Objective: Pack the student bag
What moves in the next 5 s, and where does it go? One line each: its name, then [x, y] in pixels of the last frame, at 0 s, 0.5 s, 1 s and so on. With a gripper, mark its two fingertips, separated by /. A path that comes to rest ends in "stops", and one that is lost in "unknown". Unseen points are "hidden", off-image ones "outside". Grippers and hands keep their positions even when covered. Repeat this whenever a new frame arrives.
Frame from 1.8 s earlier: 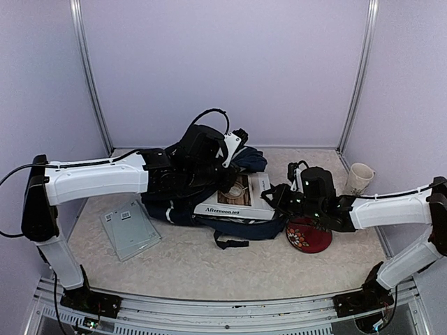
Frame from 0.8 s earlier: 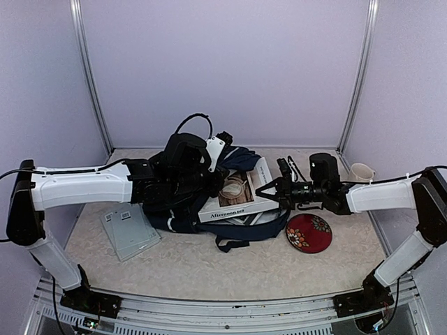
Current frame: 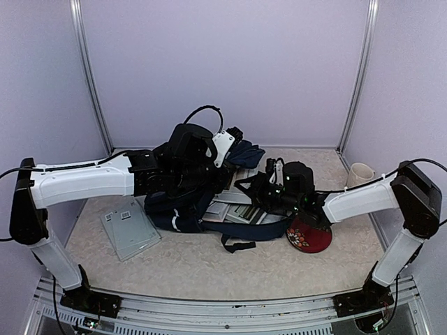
white Afternoon tea book: [236, 184] [228, 181] [217, 180] [211, 181] hidden hidden hidden hidden hidden hidden hidden
pale green plastic-wrapped notebook: [130, 230] [130, 230] [130, 230] [130, 230] [130, 230] [130, 230] [137, 246] [150, 266] [156, 276] stops
robot's left gripper: [232, 167]/[235, 170] [223, 162]/[226, 165] [222, 163]/[225, 165] [206, 158]/[233, 173] [121, 154]/[146, 144] [103, 206]/[123, 195] [125, 219]/[142, 208] [131, 247]/[149, 233] [124, 267]/[147, 252] [122, 271]/[148, 257] [108, 284]/[138, 278]
robot's right gripper: [235, 184]/[239, 189] [234, 179]/[249, 188] [227, 185]/[234, 187] [227, 181]/[240, 184] [257, 200]/[270, 200] [254, 227]/[267, 225] [238, 253]/[252, 246] [215, 272]/[231, 264] [185, 274]/[202, 265] [179, 286]/[195, 276] [177, 287]/[192, 278]

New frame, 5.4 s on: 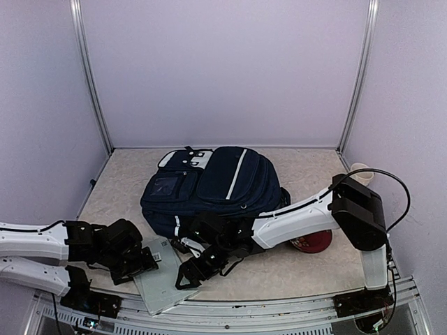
pale green plastic-wrapped notebook: [161, 274] [195, 278] [204, 278] [200, 278] [225, 276] [246, 275] [251, 275] [253, 269] [280, 256] [293, 250] [292, 249]
robot's left gripper: [133, 279]/[158, 268] [164, 277]/[186, 269] [174, 278]/[195, 272] [174, 278]/[194, 275] [193, 274]/[215, 273] [219, 270]/[239, 269] [222, 273]/[241, 271] [224, 272]/[244, 272] [268, 263]/[285, 260] [269, 260]/[286, 257] [270, 259]/[286, 254]
robot's right gripper: [177, 288]/[191, 281] [207, 288]/[223, 283] [207, 272]/[223, 270] [207, 275]/[220, 272] [225, 272]/[240, 269] [252, 272]/[269, 270] [249, 268]/[270, 264] [250, 251]/[265, 247] [275, 222]/[290, 223] [286, 229]/[308, 229] [294, 237]/[316, 238]

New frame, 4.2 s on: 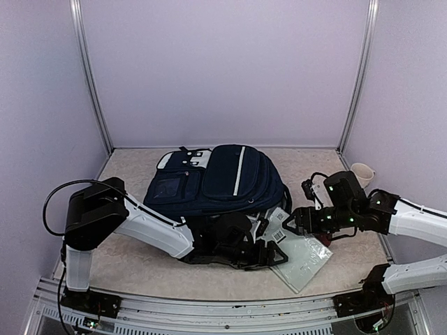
pale green plastic-wrapped notebook: [293, 250] [292, 250] [292, 249] [294, 244] [313, 224] [333, 207] [319, 212] [286, 217] [248, 218] [234, 212] [227, 207]
robot's left gripper: [269, 262]/[286, 259] [270, 259]/[286, 255] [270, 258]/[286, 253] [269, 255]/[285, 252] [279, 225]/[301, 245] [254, 187]/[280, 210] [245, 186]/[246, 187] [221, 166]/[223, 167] [227, 168]/[228, 170] [228, 177]/[230, 179] [212, 174]/[214, 176]
robot's right gripper: [283, 225]/[301, 225] [292, 231]/[316, 232] [290, 242]/[307, 243] [293, 238]/[296, 239] [314, 202]/[317, 203] [337, 196]/[341, 197] [330, 201]/[334, 201] [289, 203]/[291, 204] [251, 200]/[253, 202] [229, 191]/[231, 193] [222, 187]/[224, 188]

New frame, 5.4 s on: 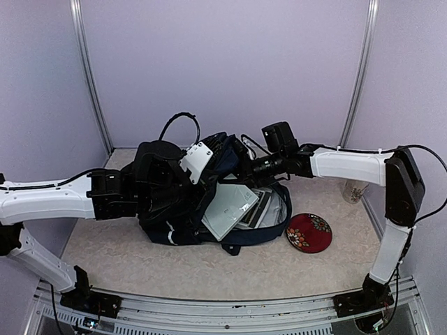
navy blue backpack: [212, 193] [208, 191] [204, 190] [204, 190] [205, 191] [205, 192] [208, 194] [213, 197] stops
pale green plastic-wrapped notebook: [223, 202] [228, 196] [224, 211] [224, 211] [223, 212] [222, 213] [220, 208] [218, 192] [217, 184] stops
robot's left gripper: [214, 175]/[216, 177] [222, 176]/[223, 178] [219, 182]/[220, 183] [220, 185]/[221, 186] [219, 185]/[221, 186] [219, 184]/[220, 185] [224, 198]/[225, 200] [220, 196]/[221, 198] [219, 186]/[221, 187] stops
robot's right gripper: [221, 180]/[223, 182] [225, 169]/[231, 174] [248, 177]/[259, 182] [249, 231]/[258, 231] [241, 217]/[250, 216] [239, 227]/[240, 227] [240, 205]/[241, 207] [235, 186]/[236, 189] [237, 174]/[243, 183] [247, 184]/[253, 189] [230, 196]/[233, 197]

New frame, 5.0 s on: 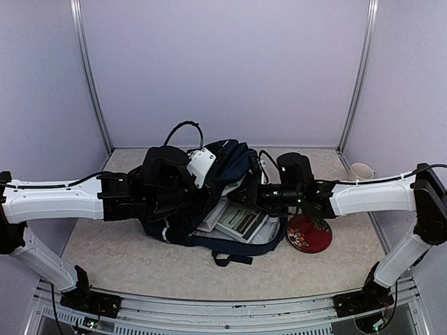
navy blue backpack: [214, 200] [210, 195] [208, 194] [207, 195] [210, 186] [210, 184] [208, 184] [207, 184] [207, 184] [205, 184] [204, 185]
robot's left gripper: [219, 183]/[221, 185] [216, 181]/[218, 182] [221, 170]/[236, 180] [182, 165]/[208, 184] [150, 202]/[178, 214] [155, 223]/[182, 236] [178, 230]/[200, 248] [177, 224]/[198, 240] [184, 228]/[185, 229] [193, 235]/[194, 235] [197, 234]/[198, 235]
robot's right gripper: [229, 195]/[232, 196] [244, 180]/[247, 182] [264, 197]/[277, 200] [270, 221]/[278, 222] [273, 183]/[276, 183] [274, 185]/[282, 184] [238, 225]/[244, 223] [225, 223]/[229, 222] [223, 220]/[227, 219] [219, 220]/[225, 218] [247, 207]/[249, 206]

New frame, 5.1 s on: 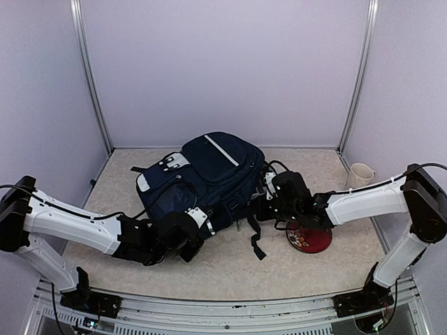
navy blue backpack: [203, 186] [203, 186] [203, 186] [203, 186] [203, 186] [203, 186] [209, 186] [196, 189] [192, 189] stops
robot's left gripper: [198, 234]/[198, 234] [197, 234]/[198, 235] [197, 234]/[197, 235] [196, 233]/[197, 234] [195, 233]/[196, 233] [195, 232]/[196, 233] [178, 220]/[178, 220] [113, 196]/[137, 190] [201, 213]/[215, 230] [199, 204]/[208, 218] [192, 208]/[192, 209]
robot's right gripper: [252, 204]/[254, 204] [252, 215]/[262, 210] [244, 210]/[248, 208] [249, 208]/[249, 208] [246, 208]/[249, 207] [248, 206]/[248, 206] [282, 196]/[282, 196] [259, 211]/[259, 211] [258, 213]/[258, 213] [258, 212]/[258, 212] [265, 199]/[265, 199]

